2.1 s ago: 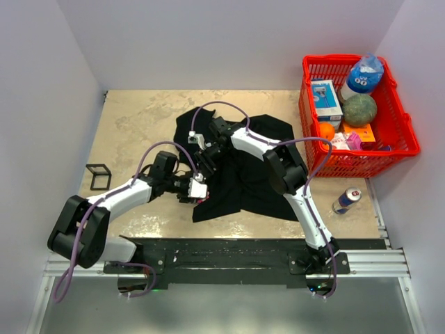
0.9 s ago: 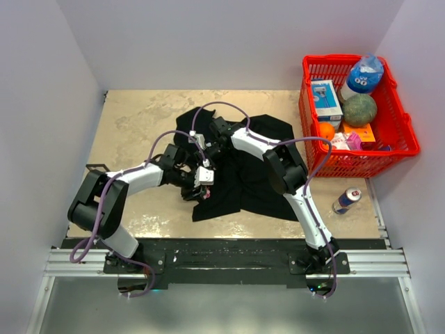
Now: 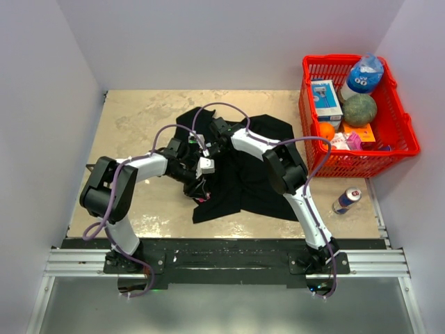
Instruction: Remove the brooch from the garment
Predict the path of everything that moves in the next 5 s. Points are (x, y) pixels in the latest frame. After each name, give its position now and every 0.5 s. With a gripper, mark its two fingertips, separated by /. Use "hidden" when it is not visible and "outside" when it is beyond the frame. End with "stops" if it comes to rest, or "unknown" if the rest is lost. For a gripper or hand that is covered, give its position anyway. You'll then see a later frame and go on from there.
pink flower brooch: (202, 196) (199, 197) (196, 199) (195, 200) (195, 200) (195, 200) (192, 199) (192, 196) (193, 189) (194, 185) (195, 190)
robot's left gripper: (206, 192)/(207, 198) (203, 192)/(203, 199) (201, 195)/(201, 202) (201, 196)/(201, 198) (201, 196)/(201, 198) (201, 197)/(202, 198) (201, 197)/(201, 198) (197, 192)/(197, 193) (200, 184)/(200, 185) (201, 181)/(202, 182) (202, 185)/(202, 186)
robot's right gripper: (198, 183)/(200, 181) (198, 184)/(200, 181) (199, 185)/(202, 182) (200, 186)/(203, 183) (200, 186)/(203, 183) (201, 186)/(204, 182) (210, 179)/(213, 175) (213, 181)/(216, 176) (204, 188)/(208, 184) stops

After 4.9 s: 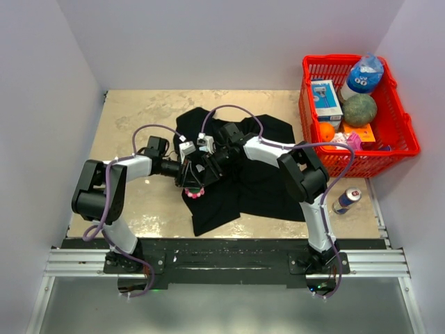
pink flower brooch: (195, 190) (199, 193) (200, 193) (200, 193) (200, 193) (200, 193) (201, 192) (202, 192) stops
robot's left gripper: (202, 185)/(202, 186) (202, 185)/(203, 187) (197, 172)/(201, 183) (194, 181)/(202, 194) (195, 181)/(202, 194) (197, 185)/(203, 196) (200, 185)/(204, 195) (201, 186)/(205, 192) (204, 186)/(206, 189) stops
robot's right gripper: (202, 186)/(205, 183) (201, 185)/(203, 183) (208, 170)/(212, 167) (208, 171)/(212, 168) (209, 173)/(213, 170) (209, 173)/(213, 170) (209, 173)/(213, 170) (209, 173)/(213, 170) (212, 177)/(217, 173) (213, 189)/(215, 182) (214, 191)/(216, 185)

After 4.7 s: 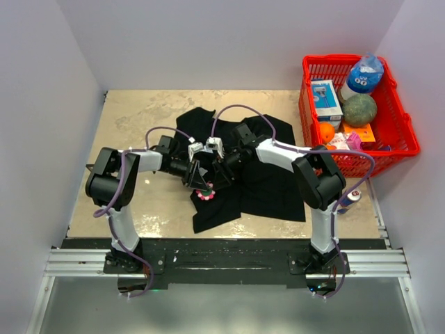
robot's left gripper: (208, 188)/(209, 189) (207, 187)/(207, 188) (208, 179)/(208, 181) (210, 178)/(210, 180) (210, 176)/(211, 179) (208, 180)/(209, 182) (207, 185)/(208, 186) stops
robot's right gripper: (213, 189)/(215, 183) (212, 190)/(214, 186) (211, 188)/(212, 188) (211, 188)/(211, 190) (213, 181)/(214, 181) (219, 172)/(217, 163) (219, 187)/(214, 177) (214, 187)/(208, 176) (211, 190)/(206, 181) stops

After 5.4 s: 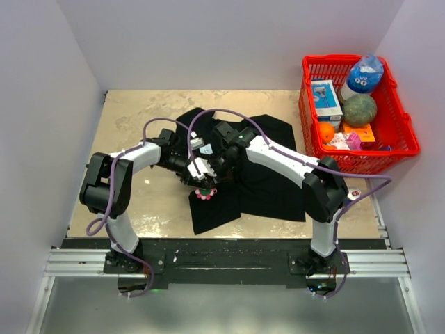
robot's right gripper: (212, 188)/(209, 183) (211, 187)/(209, 183) (211, 183)/(210, 182) (211, 182)/(209, 176) (213, 177)/(209, 160) (221, 191)/(212, 175) (215, 184)/(209, 175) (214, 187)/(210, 181) (212, 185)/(211, 185) (211, 183)/(211, 182) (203, 164)/(203, 164)

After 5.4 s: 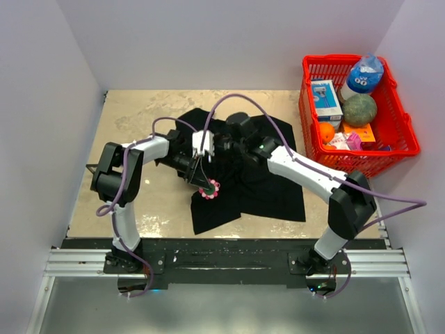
pink flower brooch: (209, 189) (214, 199) (220, 210) (220, 211) (224, 205) (219, 190) (219, 201) (221, 196) (224, 184) (227, 173) (219, 168)
robot's left gripper: (213, 187)/(212, 188) (196, 175)/(204, 182) (211, 173)/(213, 194) (222, 197)/(219, 218) (225, 193)/(225, 213) (222, 179)/(223, 184) (221, 173)/(223, 188) (216, 196)/(215, 213) (223, 196)/(223, 210) (220, 183)/(220, 184) (220, 172)/(220, 172)
robot's right gripper: (202, 152)/(202, 152) (219, 159)/(222, 156) (249, 143)/(255, 141) (255, 142)/(262, 140) (262, 141)/(269, 140) (261, 142)/(269, 141) (260, 137)/(269, 136) (261, 139)/(270, 137) (262, 144)/(271, 143) (262, 145)/(271, 143) (257, 149)/(265, 147)

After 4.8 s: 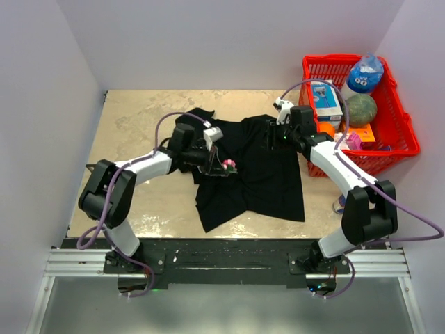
pink flower brooch: (229, 166) (214, 181) (211, 184) (209, 185) (213, 188) (215, 190) (215, 191) (215, 195) (217, 198) (222, 200) (220, 200)
robot's left gripper: (226, 173)/(226, 174) (213, 186)/(217, 183) (197, 163)/(207, 164) (203, 168)/(204, 174) (208, 180)/(208, 184) (206, 187)/(205, 190) (212, 182)/(212, 184) (214, 190)/(214, 190) (211, 185)/(211, 185) (208, 192)/(215, 187) (209, 187)/(212, 186)
robot's right gripper: (260, 144)/(269, 143) (253, 161)/(260, 160) (247, 150)/(254, 149) (250, 149)/(258, 146) (251, 150)/(260, 147) (241, 157)/(249, 153) (241, 162)/(249, 158) (242, 162)/(249, 157) (241, 166)/(249, 163) (233, 180)/(238, 178) (225, 201)/(227, 197)

